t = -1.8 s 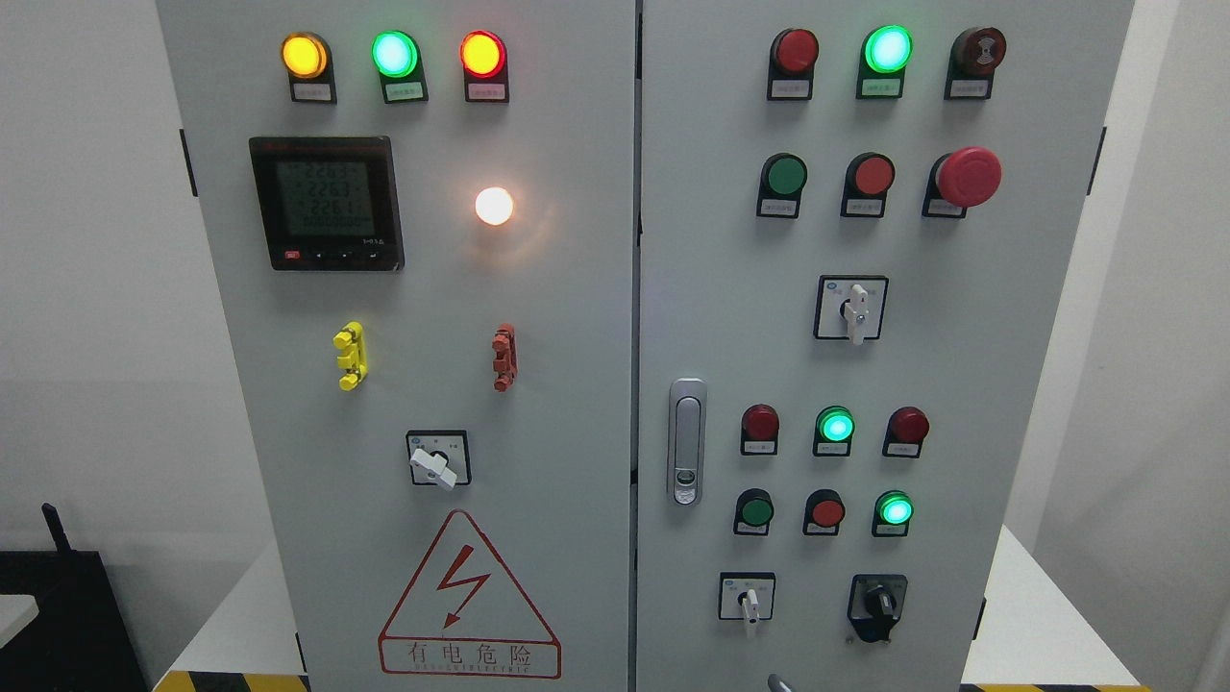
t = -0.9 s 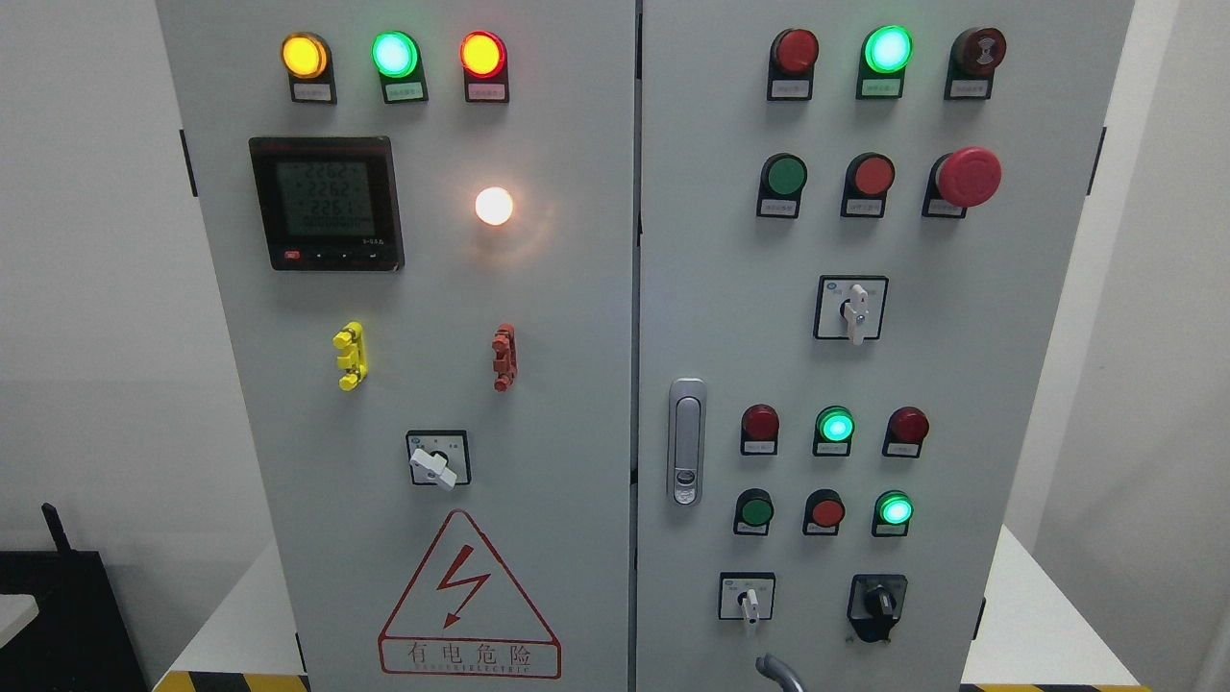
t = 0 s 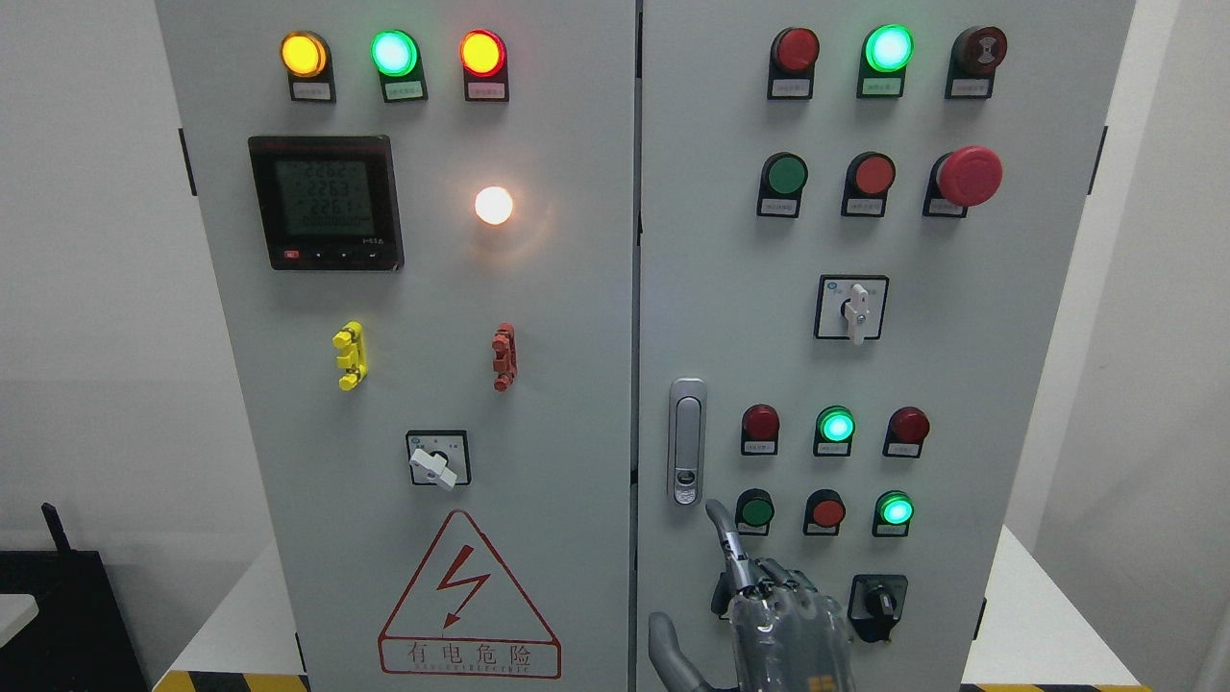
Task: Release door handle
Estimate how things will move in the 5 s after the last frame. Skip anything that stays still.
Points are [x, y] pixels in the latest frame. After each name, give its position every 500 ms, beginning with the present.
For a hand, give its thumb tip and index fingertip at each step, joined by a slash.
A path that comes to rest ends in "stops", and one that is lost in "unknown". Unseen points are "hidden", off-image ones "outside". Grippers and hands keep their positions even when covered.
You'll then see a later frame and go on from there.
grey robot hand: [657, 617]/[711, 504] [638, 607]/[680, 494] [644, 600]/[684, 492] [646, 596]/[686, 490] [642, 594]/[682, 488] [642, 598]/[682, 488] [642, 602]/[682, 489] [642, 604]/[682, 490] [644, 596]/[686, 486] [653, 581]/[692, 502] [667, 563]/[708, 539]

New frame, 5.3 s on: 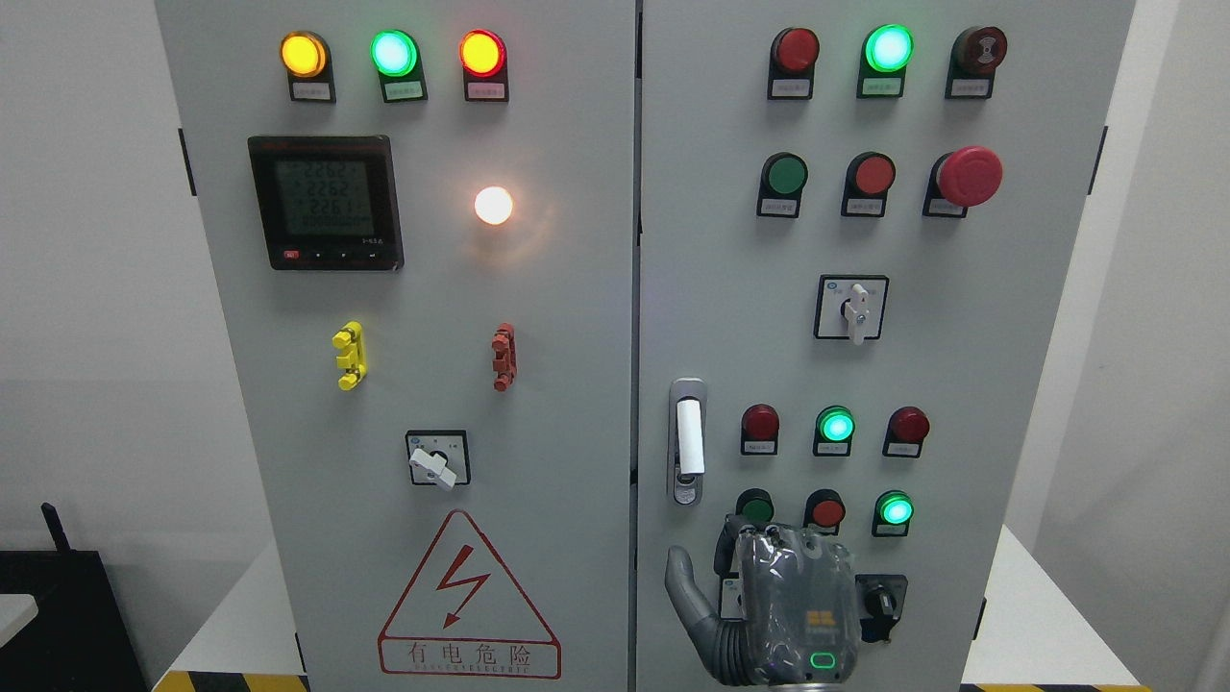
silver door handle lever: [690, 436] [690, 436] [690, 436] [690, 436] [691, 436] [696, 435] [704, 433] [707, 431] [708, 429] stops
grey robot hand: [676, 550]/[723, 563] [680, 507]/[734, 550] [680, 479]/[735, 526] [676, 474]/[733, 515] [676, 470]/[733, 510] [684, 464]/[740, 511] [698, 463]/[751, 511] [706, 460]/[759, 508] [712, 456]/[766, 501] [721, 451]/[773, 489] [726, 447]/[779, 481]

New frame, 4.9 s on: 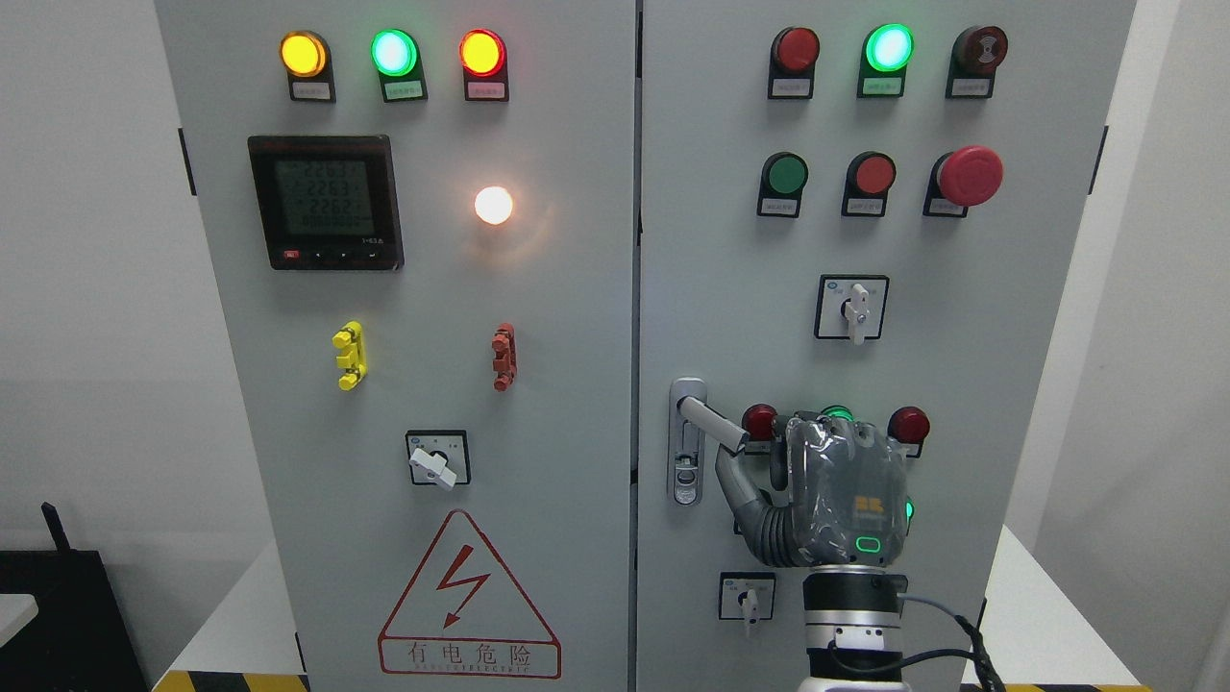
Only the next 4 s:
grey robot hand: [725, 448]/[778, 482] [730, 442]/[782, 475] [730, 440]/[782, 473] [740, 484]/[782, 511] [759, 522]/[788, 523] [784, 524]/[826, 459] [804, 527]/[865, 422] [820, 530]/[886, 426] [822, 532]/[891, 429]

